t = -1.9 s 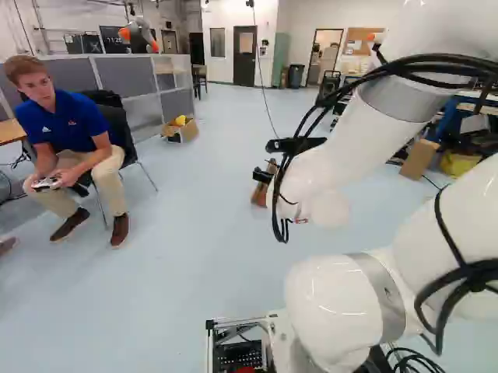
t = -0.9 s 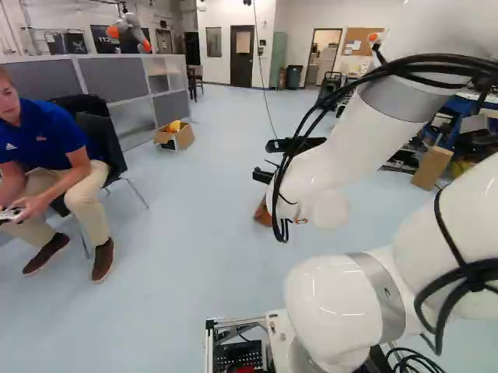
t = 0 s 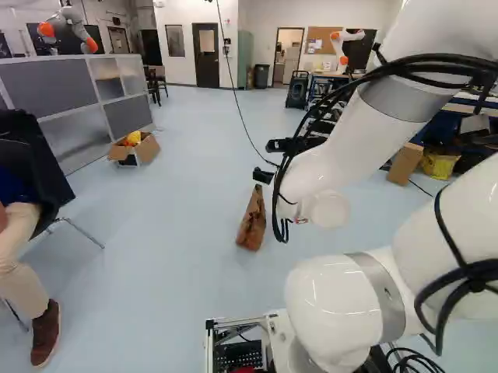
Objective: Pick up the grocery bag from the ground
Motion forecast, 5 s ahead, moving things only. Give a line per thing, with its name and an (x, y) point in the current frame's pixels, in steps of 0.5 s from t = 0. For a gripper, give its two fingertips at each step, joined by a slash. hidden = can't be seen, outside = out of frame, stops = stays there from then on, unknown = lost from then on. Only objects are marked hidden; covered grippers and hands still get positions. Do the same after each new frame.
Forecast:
brown paper grocery bag: (252, 221) (254, 235) (254, 242) (254, 247) stops
black two-finger gripper: (256, 171)/(305, 171) (256, 171)/(305, 171) (255, 168)/(302, 169) (253, 166)/(298, 168) (252, 167)/(294, 172) (250, 178)/(289, 183) (250, 199)/(285, 204) (250, 214)/(281, 215) (248, 221)/(277, 223) (246, 224)/(273, 228) (244, 227)/(270, 230)

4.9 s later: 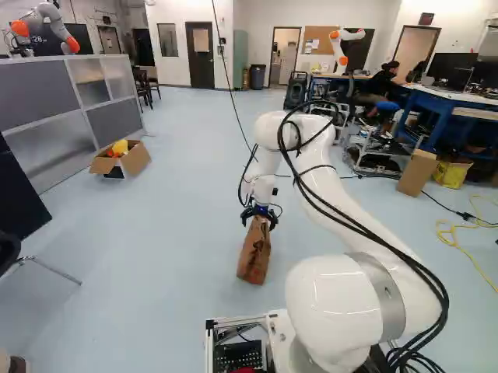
brown paper grocery bag: (254, 247) (254, 247) (254, 247) (254, 247) (254, 249) (254, 249) (255, 248) (257, 244) (261, 234) (266, 220) (271, 208)
black two-finger gripper: (244, 226)/(271, 230) (243, 228)/(268, 232) (242, 230)/(266, 234) (246, 231)/(262, 234) (252, 233)/(256, 234) (252, 233)/(256, 233) (254, 229)/(258, 230) (256, 224)/(260, 225) (261, 215)/(264, 215) (266, 203)/(270, 204) (270, 192)/(274, 193)

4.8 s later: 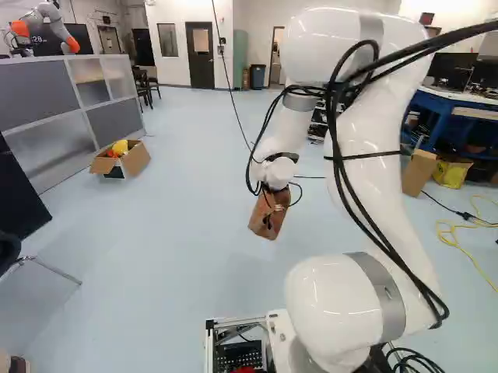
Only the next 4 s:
brown paper grocery bag: (270, 211) (273, 205) (276, 200) (276, 195) (274, 189) (272, 182) (268, 174) stops
black two-finger gripper: (269, 195)/(273, 196) (272, 187)/(276, 188) (274, 179)/(278, 180) (276, 172)/(280, 173) stops

